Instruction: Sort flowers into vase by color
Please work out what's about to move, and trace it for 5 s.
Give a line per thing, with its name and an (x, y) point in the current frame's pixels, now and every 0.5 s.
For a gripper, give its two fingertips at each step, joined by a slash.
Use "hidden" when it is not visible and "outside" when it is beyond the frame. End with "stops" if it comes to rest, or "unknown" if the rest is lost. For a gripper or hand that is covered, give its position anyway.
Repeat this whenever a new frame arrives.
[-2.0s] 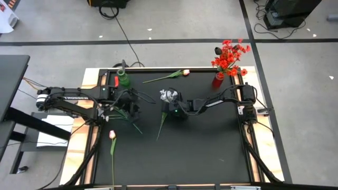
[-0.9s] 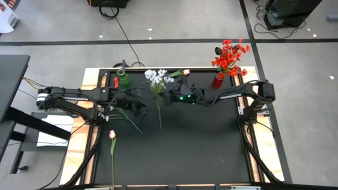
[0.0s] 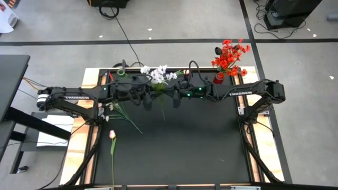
white flower bunch: (159, 83) (154, 78) (146, 70) (136, 60) (127, 55) (119, 50) (111, 45) (110, 45) (114, 48) (115, 53) (115, 58)
left gripper: (160, 96)/(158, 90) (157, 89)/(155, 85) (148, 81)/(147, 78) (136, 73)/(135, 71) (129, 67)/(128, 65) (122, 63)/(120, 61) (115, 59)/(113, 58) (114, 58)/(112, 57) (118, 60)/(116, 58) (119, 64)/(117, 62) (120, 68)/(117, 65)
right gripper: (158, 92)/(158, 89) (161, 87)/(161, 82) (169, 82)/(169, 77) (184, 81)/(184, 79) (194, 83)/(194, 82) stops

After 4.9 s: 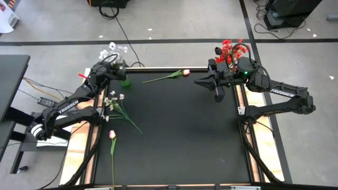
left gripper: (119, 68)/(117, 66) (122, 69)/(114, 63) (131, 73)/(123, 65) (144, 79)/(139, 71) (157, 85)/(155, 77) (164, 85)/(162, 77) (166, 80)/(163, 73) (163, 81)/(160, 73) (160, 82)/(158, 75) (160, 79)/(159, 76) (161, 79)/(159, 73)

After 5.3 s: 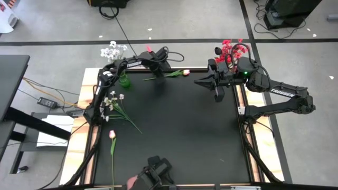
pink tulip: (170, 75) (170, 75) (170, 72) (168, 70) (164, 68) (160, 66) (142, 60) (124, 54) (120, 53) stops
left gripper: (160, 81)/(158, 74) (160, 79)/(160, 76) (161, 77)/(160, 74) (160, 76)/(159, 73) (157, 75)/(155, 73) (154, 74)/(152, 72) (140, 70)/(138, 68) (126, 65)/(123, 64) (122, 63)/(119, 62) stops

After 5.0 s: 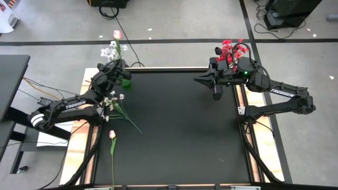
pink tulip: (119, 51) (123, 64) stops
cream flower bunch: (118, 111) (118, 111) (118, 111) (118, 111) (118, 111) (118, 111) (119, 111) (123, 108) (136, 95) (141, 79) (128, 58)
left gripper: (121, 61)/(118, 60) (126, 67)/(115, 62) (136, 76)/(127, 72) (134, 89)/(129, 83) (129, 104)/(128, 96) (124, 116)/(126, 107) (120, 117)/(125, 110) (125, 112)/(127, 110) (139, 102)/(140, 100) (145, 89)/(144, 87) (132, 63)/(130, 61)

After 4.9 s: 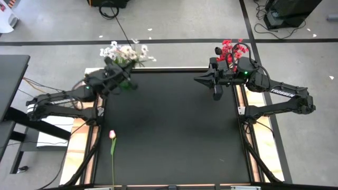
cream flower bunch: (132, 59) (114, 53) (109, 54) (110, 58) (114, 60) (115, 62) stops
left gripper: (135, 63)/(133, 62) (120, 60)/(118, 58) (115, 62)/(113, 60) (116, 67)/(113, 65) (118, 70)/(113, 66) (118, 68)/(109, 62) (120, 74)/(112, 67) (124, 83)/(118, 75) (122, 102)/(121, 94) (120, 125)/(124, 117) (114, 138)/(122, 133)

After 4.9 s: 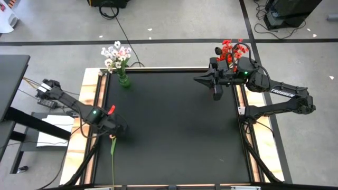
pink tulip: (112, 155) (112, 155) (112, 155) (114, 155) (125, 152) (137, 109) (144, 70) (138, 58) (132, 56) (129, 56) (126, 55)
left gripper: (115, 137)/(122, 132) (112, 142)/(120, 137) (109, 146)/(118, 142) (112, 146)/(115, 145) (125, 145)/(127, 144) (137, 107)/(137, 106) (145, 72)/(143, 70) (139, 61)/(137, 59) (132, 59)/(130, 56) (130, 57)/(127, 55) (127, 56)/(125, 54)

